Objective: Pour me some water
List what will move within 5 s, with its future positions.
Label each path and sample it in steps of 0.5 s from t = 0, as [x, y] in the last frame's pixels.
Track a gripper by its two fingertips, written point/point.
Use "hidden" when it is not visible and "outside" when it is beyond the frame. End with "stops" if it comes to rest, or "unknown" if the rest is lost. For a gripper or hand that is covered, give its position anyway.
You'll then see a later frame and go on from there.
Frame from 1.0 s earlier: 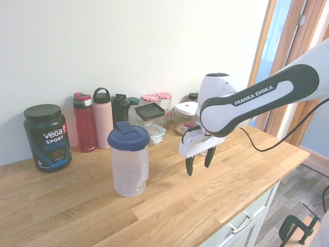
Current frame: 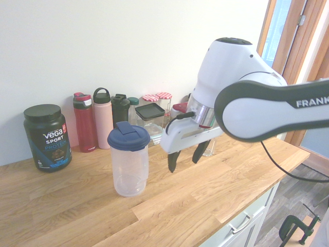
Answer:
clear pitcher with blue lid: [129, 159] [129, 159] [129, 159] [129, 158] [131, 155] [141, 151] [184, 148] [227, 145] [247, 139] [247, 132] [245, 125]
robot gripper: [172, 172]/[195, 163] [141, 173]/[166, 164] [129, 174]/[152, 165] [132, 171]/[148, 163] [136, 166]/[149, 159] [149, 161]/[158, 155] [196, 155]/[201, 150] [244, 149]/[243, 144] [265, 140]/[263, 136] [264, 129]/[262, 126] [261, 121]/[259, 117]

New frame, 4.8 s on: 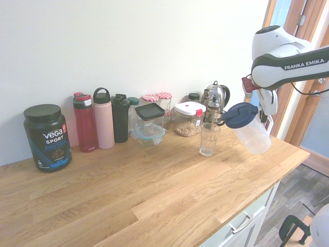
clear pitcher with blue lid: [247, 127] [243, 123] [240, 118] [243, 117] [247, 121] [251, 119] [255, 114] [220, 119] [180, 126] [141, 133] [125, 147]
robot gripper: [263, 123]/[261, 119] [257, 117]/[255, 114] [251, 111]/[249, 109] [255, 112]/[254, 109] [258, 117]/[259, 114] [260, 119]/[264, 117] [263, 120]/[269, 118] [227, 127]/[234, 124] [185, 135]/[193, 131] [144, 144]/[154, 138] [129, 157]/[140, 150]

